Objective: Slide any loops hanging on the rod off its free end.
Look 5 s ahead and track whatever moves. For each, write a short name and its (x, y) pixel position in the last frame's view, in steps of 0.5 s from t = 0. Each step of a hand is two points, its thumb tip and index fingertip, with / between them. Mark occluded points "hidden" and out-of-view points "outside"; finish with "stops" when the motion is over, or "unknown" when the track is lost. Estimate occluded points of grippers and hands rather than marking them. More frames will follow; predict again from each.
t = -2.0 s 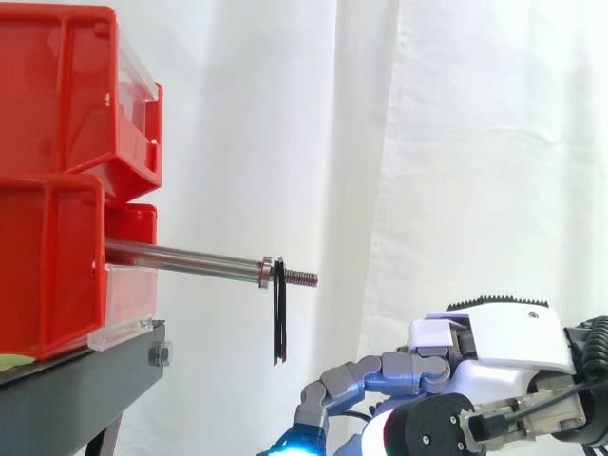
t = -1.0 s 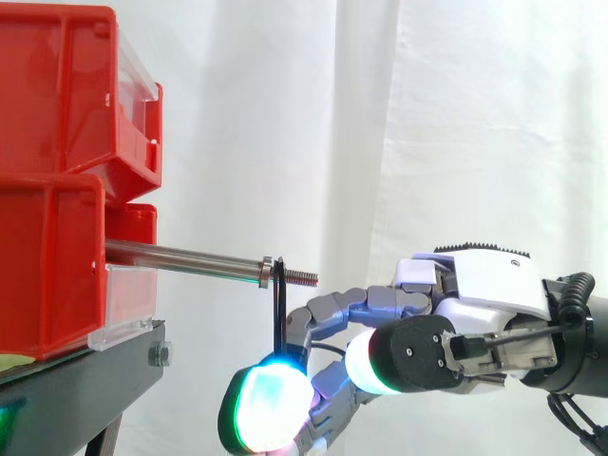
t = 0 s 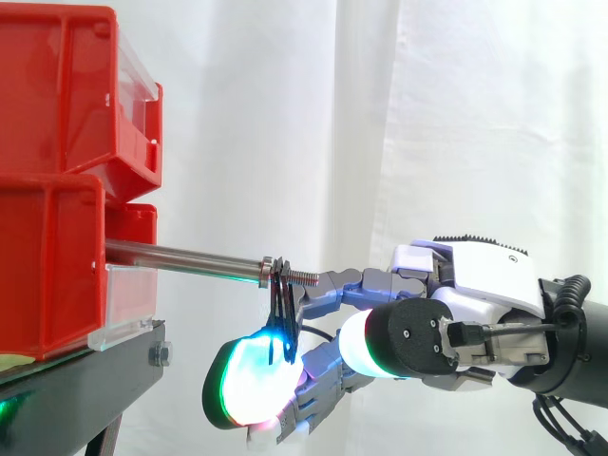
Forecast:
black rectangular loop: (288, 312) (287, 312) (288, 312) (288, 312) (288, 312) (290, 312) (294, 312) (288, 303) (303, 286) (345, 258) (403, 304)
black curved loop: (275, 311) (276, 310) (276, 310) (276, 310) (276, 310) (279, 311) (286, 314) (282, 305) (296, 288) (338, 261) (397, 307)
five-fingered robot hand: (340, 344)/(264, 403) (323, 377)/(247, 439) (321, 397)/(235, 454) (317, 343)/(235, 404) (306, 321)/(232, 376) (303, 323)/(248, 372) (297, 329)/(280, 377) (297, 321)/(287, 366) (315, 303)/(305, 349) (354, 269)/(347, 321) (415, 311)/(412, 364)

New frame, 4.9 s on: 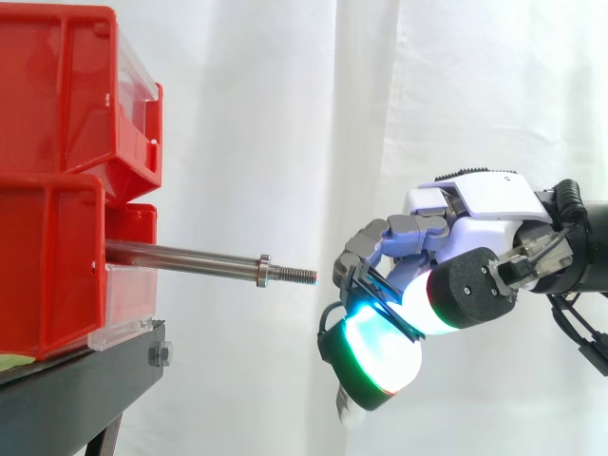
black rectangular loop: (391, 302) (451, 311) (446, 285) (441, 260) (436, 235) (447, 239) (461, 243) (461, 243) (460, 247) (462, 249) (466, 250)
black curved loop: (385, 306) (446, 313) (440, 289) (435, 265) (430, 241) (443, 241) (449, 244) stops
five-fingered robot hand: (404, 310)/(403, 365) (458, 315)/(448, 359) (459, 290)/(452, 329) (460, 265)/(455, 298) (462, 239)/(459, 268) (483, 253)/(457, 274) (487, 242)/(466, 270) (467, 232)/(465, 268) (479, 242)/(466, 268) (482, 242)/(468, 267) (460, 228)/(468, 266)

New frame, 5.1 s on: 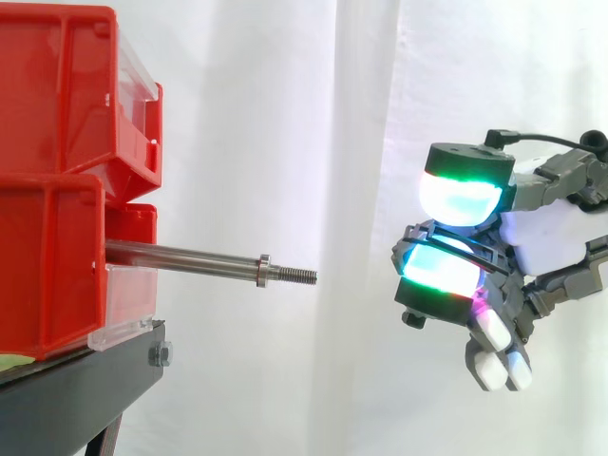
black rectangular loop: (466, 250) (468, 255) (476, 267) (474, 264) (476, 265) (477, 266) (478, 268) (501, 273) (516, 279) stops
black curved loop: (451, 247) (451, 243) (451, 243) (451, 242) (451, 242) (453, 243) (454, 243) (475, 246) (490, 255) stops
five-fingered robot hand: (454, 224)/(467, 266) (471, 235)/(470, 269) (485, 244)/(471, 268) (480, 238)/(471, 267) (479, 243)/(471, 267) (472, 242)/(472, 268) (465, 239)/(473, 269) (472, 223)/(494, 271) (489, 241)/(505, 276) (493, 243)/(504, 276) (497, 244)/(504, 276)

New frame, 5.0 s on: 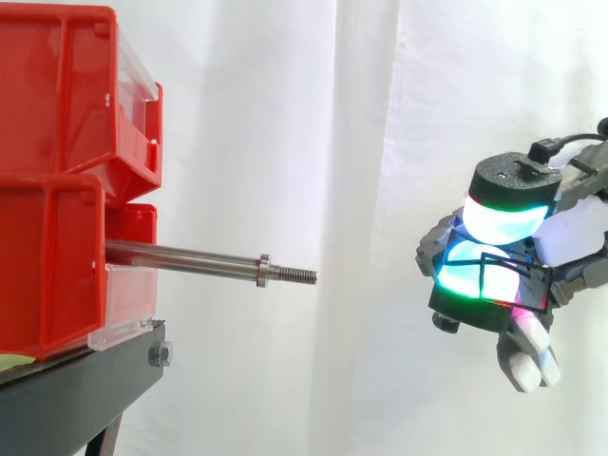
black rectangular loop: (516, 282) (537, 282) (547, 291) (563, 320) (573, 341) (576, 341) (546, 310) (533, 328) (538, 360) (533, 358) (517, 343)
black curved loop: (490, 254) (509, 252) (519, 256) (538, 279) (551, 298) (554, 297) (524, 264) (514, 283) (523, 316) (518, 313) (504, 297)
five-fingered robot hand: (497, 244)/(504, 276) (522, 243)/(526, 277) (533, 248)/(536, 284) (548, 266)/(549, 307) (557, 287)/(560, 328) (561, 285)/(565, 328) (541, 257)/(535, 297) (530, 274)/(520, 311) (533, 305)/(525, 339) (528, 302)/(520, 336) (514, 288)/(505, 321)

